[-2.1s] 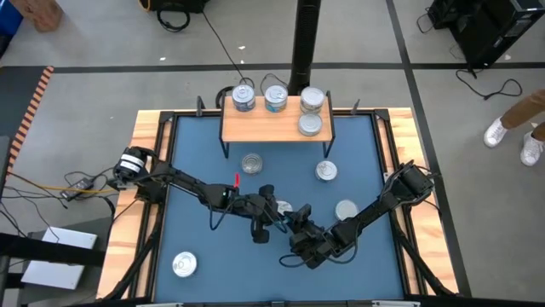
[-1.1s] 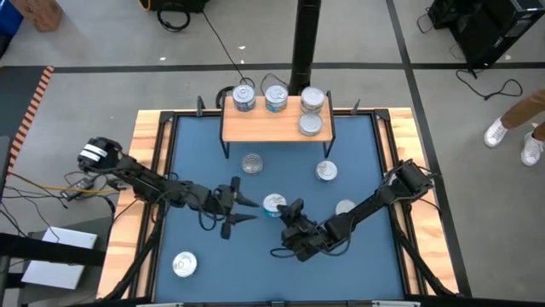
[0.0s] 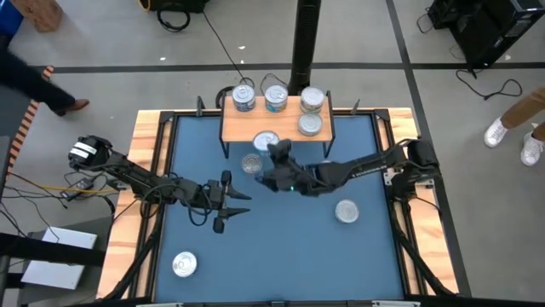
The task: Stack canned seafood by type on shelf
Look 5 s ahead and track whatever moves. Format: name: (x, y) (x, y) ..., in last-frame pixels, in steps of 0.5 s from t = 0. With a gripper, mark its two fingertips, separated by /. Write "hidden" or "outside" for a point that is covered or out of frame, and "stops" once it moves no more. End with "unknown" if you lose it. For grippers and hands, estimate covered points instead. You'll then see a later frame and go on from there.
teal-labeled can: (266, 143) (271, 132) (274, 127) stops
robot's left gripper: (251, 199)/(250, 210) (251, 200)/(250, 210) (252, 200)/(250, 210) (252, 200)/(250, 210) (251, 201)/(250, 211) (251, 201)/(250, 211) (251, 201)/(250, 211) (251, 201)/(250, 211) (251, 201)/(250, 211) (252, 206)/(251, 213) (249, 226)/(248, 229)
robot's right gripper: (269, 154)/(268, 147) (274, 138)/(273, 131) (277, 135)/(276, 128) (277, 135)/(277, 124) (275, 139)/(276, 124) (274, 140)/(275, 125) (270, 148)/(272, 134) (273, 171)/(274, 170) (273, 197)/(273, 197) (275, 212)/(275, 212) (279, 217)/(279, 217)

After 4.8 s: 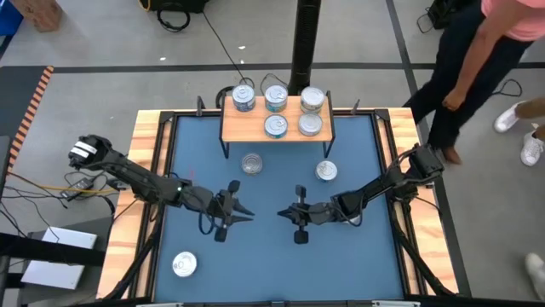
dark blue-labeled can: (185, 264) (185, 264) (185, 264) (185, 264) (185, 264) (185, 264) (185, 264) (186, 265) (197, 261) (205, 256) (213, 251)
robot's left gripper: (254, 216)/(253, 220) (237, 237)/(237, 237) (224, 243)/(224, 243) (220, 246)/(220, 246) (218, 249)/(218, 249) (210, 255)/(209, 257) (194, 251)/(191, 257) (190, 252)/(189, 255) (198, 250)/(198, 250) (224, 236)/(224, 236) (221, 241)/(221, 241)
robot's right gripper: (277, 214)/(277, 214) (283, 215)/(283, 215) (296, 210)/(296, 210) (312, 201)/(312, 201) (317, 200)/(317, 200) stops

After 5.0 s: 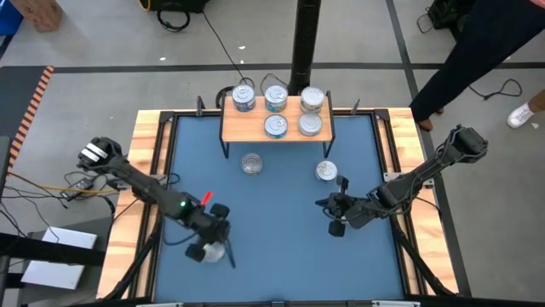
dark blue-labeled can: (213, 251) (214, 249) hidden hidden (230, 233) (238, 227) (246, 221) (252, 217) (257, 214) stops
robot's left gripper: (221, 241)/(221, 241) (219, 243)/(219, 243) (236, 226)/(236, 226) (230, 233)/(230, 233) (242, 225)/(242, 225) (235, 233)/(235, 233) (248, 223)/(248, 223) (261, 214)/(261, 214) (264, 215)/(264, 215) (255, 224)/(255, 224) (244, 232)/(243, 233)
robot's right gripper: (316, 204)/(316, 204) (316, 204)/(316, 204) (315, 205)/(315, 205) (315, 205)/(315, 205) (313, 207)/(313, 206) (314, 210)/(314, 210) (314, 210)/(314, 210) (314, 210)/(314, 210) (310, 211)/(310, 211) (292, 219)/(292, 219) (281, 225)/(281, 225)

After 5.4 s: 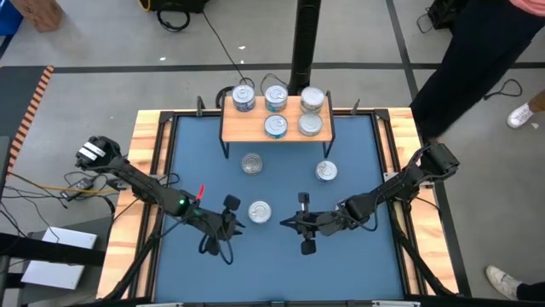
dark blue-labeled can: (260, 212) (260, 212) (260, 212) (260, 212) (262, 211) (265, 211) (270, 212) (275, 211) (276, 211) (274, 208) (272, 207)
robot's left gripper: (245, 228)/(243, 233) (249, 225)/(246, 233) (252, 228)/(248, 236) (255, 220)/(251, 226) (257, 218)/(256, 219) (264, 223)/(264, 223) (269, 222)/(269, 222) (274, 221)/(274, 221) (276, 222)/(276, 222) (274, 214)/(271, 223) (268, 202)/(267, 213)
robot's right gripper: (281, 224)/(281, 224) (281, 224)/(281, 224) (281, 223)/(281, 223) (281, 223)/(281, 223) (281, 223)/(281, 223) (282, 220)/(282, 217) (288, 222)/(287, 209) (284, 221)/(282, 211) (280, 218)/(279, 213) (277, 215)/(277, 210) (274, 215)/(275, 208)

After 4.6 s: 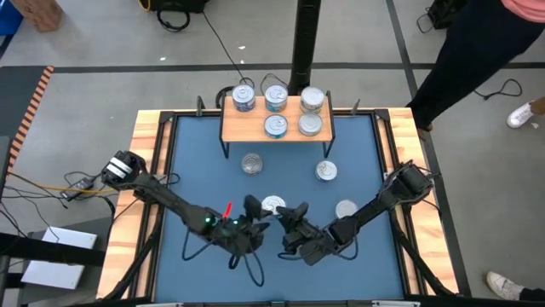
dark blue-labeled can: (273, 207) (272, 207) (268, 202) (257, 178) (251, 157) (250, 143) (250, 130) (253, 123) stops
robot's left gripper: (273, 212)/(270, 223) (268, 201)/(267, 212) (267, 203)/(266, 210) (257, 184)/(257, 191) (241, 139)/(242, 146) (241, 126)/(242, 133) (244, 125)/(245, 137) (241, 122)/(243, 133) (245, 129)/(246, 134) (250, 124)/(251, 124) (245, 126)/(245, 126)
robot's right gripper: (276, 214)/(277, 208) (274, 214)/(275, 208) (273, 214)/(275, 207) (279, 211)/(284, 199) (280, 205)/(281, 204) stops

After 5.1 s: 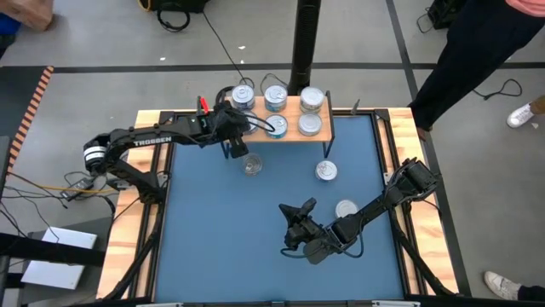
plain-topped silver can: (347, 211) (347, 211) (347, 211) (347, 211) (347, 211) hidden hidden (347, 211) (347, 211) (347, 211) (335, 216)
robot's left gripper: (244, 127)/(244, 127) (242, 129)/(242, 129) (245, 126)/(245, 126) (242, 125)/(242, 125) (244, 127)/(244, 127) (250, 124)/(250, 124) (267, 134)/(267, 134) (265, 166)/(265, 166) (263, 187)/(263, 187) (262, 192)/(262, 192) (262, 192)/(262, 193)
robot's right gripper: (280, 206)/(280, 206) (280, 206)/(280, 206) (280, 206)/(280, 206) (280, 206)/(280, 206) (280, 205)/(280, 205) (273, 208)/(273, 208) (274, 210)/(274, 210) (299, 218)/(299, 218) (350, 213)/(350, 213) (353, 213)/(353, 213) (337, 221)/(337, 221)

